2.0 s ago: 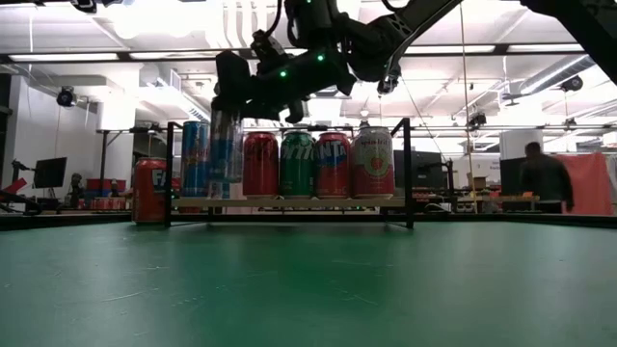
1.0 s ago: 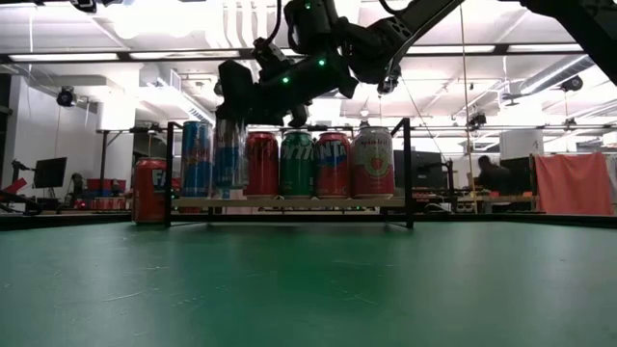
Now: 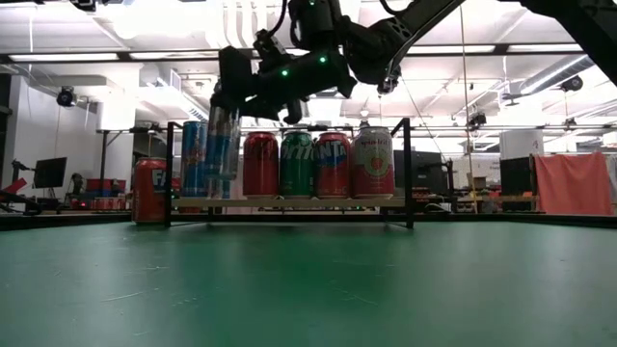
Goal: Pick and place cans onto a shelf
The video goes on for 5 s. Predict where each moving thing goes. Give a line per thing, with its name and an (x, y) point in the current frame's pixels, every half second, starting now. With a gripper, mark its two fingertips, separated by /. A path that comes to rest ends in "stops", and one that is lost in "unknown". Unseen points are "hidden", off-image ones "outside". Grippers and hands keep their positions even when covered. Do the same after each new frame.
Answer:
silver and blue Red Bull can: (224, 138) (226, 141) (229, 150) (231, 151) (232, 150) (232, 150) (233, 149) (234, 152) (235, 155) stops
robot's left gripper: outside outside outside (176, 55)/(170, 42) (193, 115)/(195, 106) (210, 148)/(215, 147) (222, 167)/(223, 167) (234, 174)/(234, 174) stops
robot's right gripper: (217, 100)/(235, 108) (217, 102)/(236, 110) (221, 114)/(240, 120) (223, 114)/(242, 120) (224, 113)/(242, 118) (224, 113)/(242, 119) (224, 111)/(242, 118) (225, 117)/(244, 123) (226, 121)/(245, 126) (227, 124)/(246, 130) (225, 124)/(248, 131)

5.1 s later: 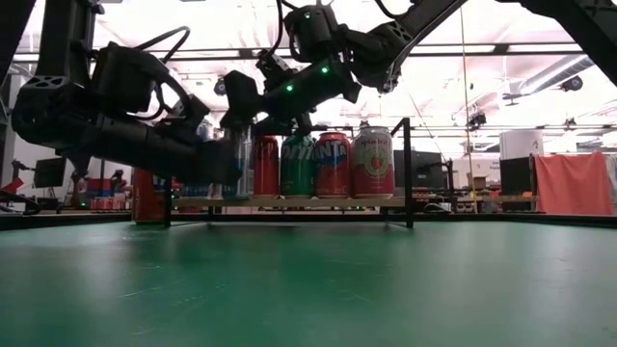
robot's left gripper: (238, 172)/(238, 172) (239, 171)/(239, 171) (238, 170)/(238, 170) (238, 170)/(238, 170) (238, 170)/(238, 170) (238, 170)/(238, 170) (241, 144)/(241, 144) (236, 58)/(236, 58) (216, 67)/(216, 67) (226, 95)/(226, 95) (229, 116)/(229, 116)
robot's right gripper: (224, 123)/(249, 131) (220, 114)/(247, 122) (234, 77)/(253, 88) (256, 99)/(256, 100) (257, 125)/(257, 125) (250, 119)/(250, 119) (251, 117)/(251, 117) (270, 76)/(270, 76) (269, 72)/(269, 72) (254, 93)/(254, 93) (247, 99)/(247, 99)

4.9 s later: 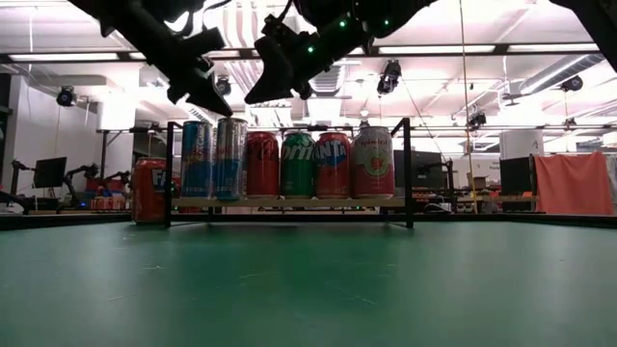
robot's left gripper: (230, 113)/(230, 113) (228, 118)/(228, 118) (225, 118)/(225, 118) (222, 111)/(222, 111) (210, 54)/(210, 54) (204, 36)/(204, 36) (205, 41)/(205, 41) (217, 58)/(217, 58) (223, 88)/(223, 88) (229, 128)/(229, 128) (225, 137)/(225, 137)
robot's right gripper: (248, 99)/(248, 99) (243, 124)/(243, 124) (243, 127)/(243, 127) (241, 127)/(241, 127) (225, 126)/(225, 126) (223, 131)/(223, 131) (229, 115)/(229, 115) (265, 64)/(265, 64) (304, 34)/(304, 34) (318, 22)/(318, 22) (319, 23)/(319, 23)

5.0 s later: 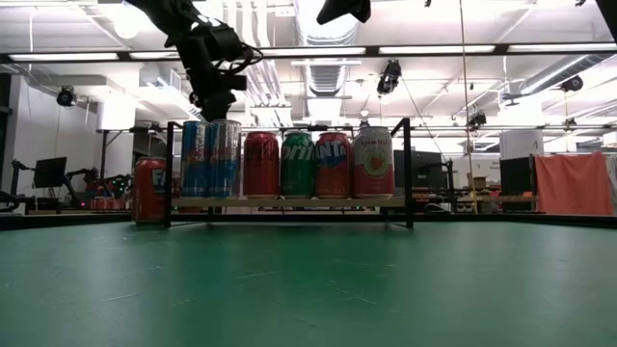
robot's left gripper: (225, 137)/(225, 137) (230, 136)/(230, 136) (235, 129)/(235, 129) (231, 139)/(231, 139) (236, 138)/(236, 138) (243, 126)/(243, 126) (240, 120)/(240, 120) (237, 119)/(237, 119) (238, 119)/(238, 119) (241, 124)/(241, 124) (239, 135)/(239, 135)
robot's right gripper: (319, 23)/(319, 23) (319, 23)/(319, 23) (319, 23)/(319, 23) (321, 24)/(321, 24) (321, 24)/(321, 24) (321, 41)/(321, 41) (322, 96)/(322, 96) (339, 106)/(339, 106) (356, 109)/(356, 109) (365, 119)/(365, 119) (371, 112)/(371, 112)

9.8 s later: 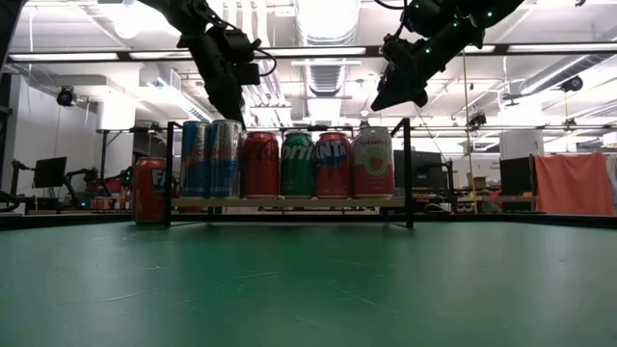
robot's left gripper: (243, 132)/(243, 132) (241, 130)/(241, 130) (247, 82)/(247, 82) (232, 49)/(232, 49) (193, 35)/(193, 35) (133, 3)/(133, 3) outside outside outside outside outside
robot's right gripper: (371, 107)/(371, 107) (371, 107)/(371, 107) (356, 92)/(356, 92) (328, 47)/(328, 47) (312, 20)/(312, 20) (307, 21)/(307, 21) (307, 4)/(307, 4) outside outside outside outside

